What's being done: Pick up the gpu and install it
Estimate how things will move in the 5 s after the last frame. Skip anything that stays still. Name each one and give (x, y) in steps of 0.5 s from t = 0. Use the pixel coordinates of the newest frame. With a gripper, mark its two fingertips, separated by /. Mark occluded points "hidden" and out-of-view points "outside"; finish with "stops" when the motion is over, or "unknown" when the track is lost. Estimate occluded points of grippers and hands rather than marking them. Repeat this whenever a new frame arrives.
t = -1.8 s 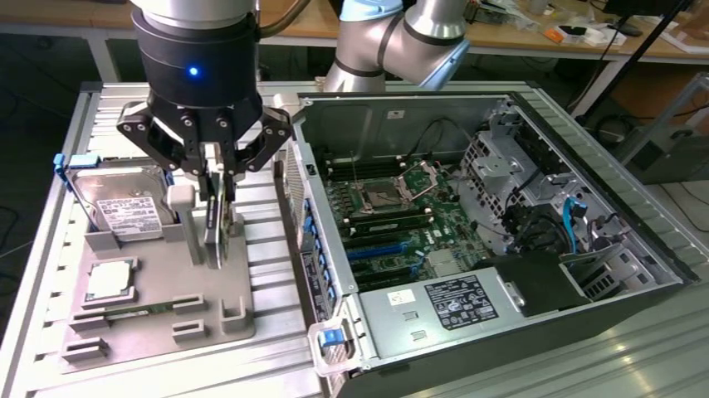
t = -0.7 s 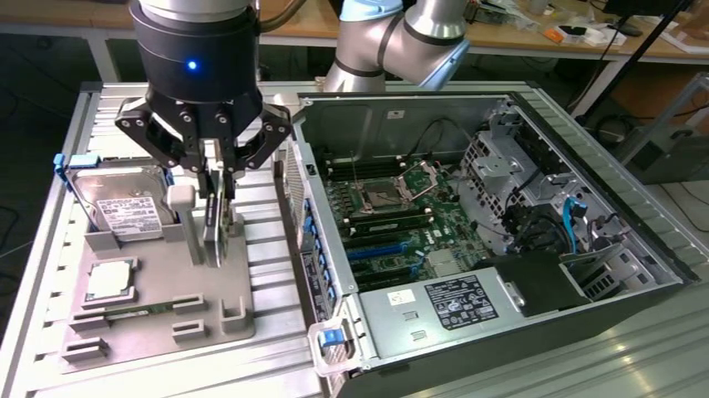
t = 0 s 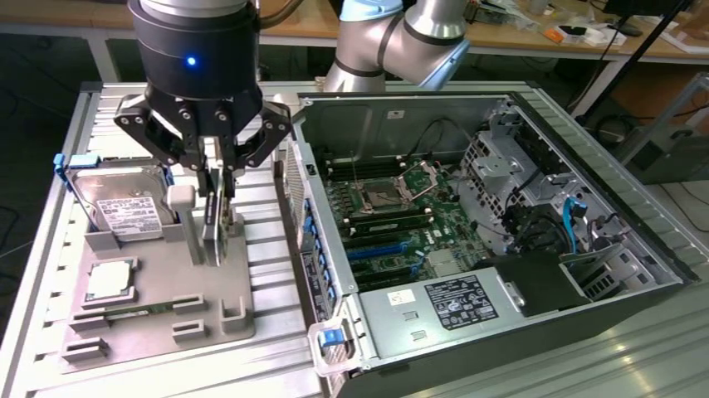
graphics card: (216, 208) (215, 206) (215, 205) (215, 203) (215, 201) (214, 197) (213, 195) (213, 192) (212, 189) stops
gripper: (227, 190)/(209, 190) (227, 189)/(209, 189) (227, 188)/(208, 188) (227, 186)/(208, 186) (226, 183)/(208, 183) (226, 181)/(207, 180) (226, 177)/(206, 177) (225, 174)/(206, 173) (225, 171)/(205, 171) stops

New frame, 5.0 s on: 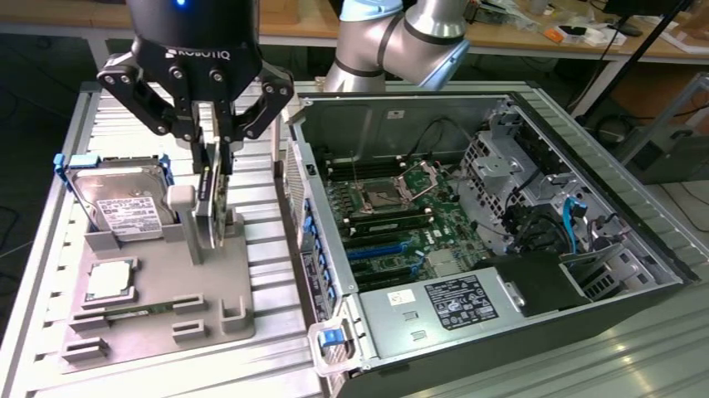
graphics card: (212, 185) (211, 182) (210, 179) (209, 177) (209, 177) (209, 177) (209, 177) (210, 177) (213, 177) (218, 176) (223, 176)
gripper: (224, 166)/(204, 166) (224, 163)/(204, 163) (223, 159)/(203, 158) (223, 157)/(203, 156) (223, 157)/(202, 156) (223, 157)/(202, 156) (223, 157)/(202, 156) (223, 157)/(203, 156) (226, 157)/(205, 156) (230, 157)/(210, 156) (236, 156)/(215, 156)

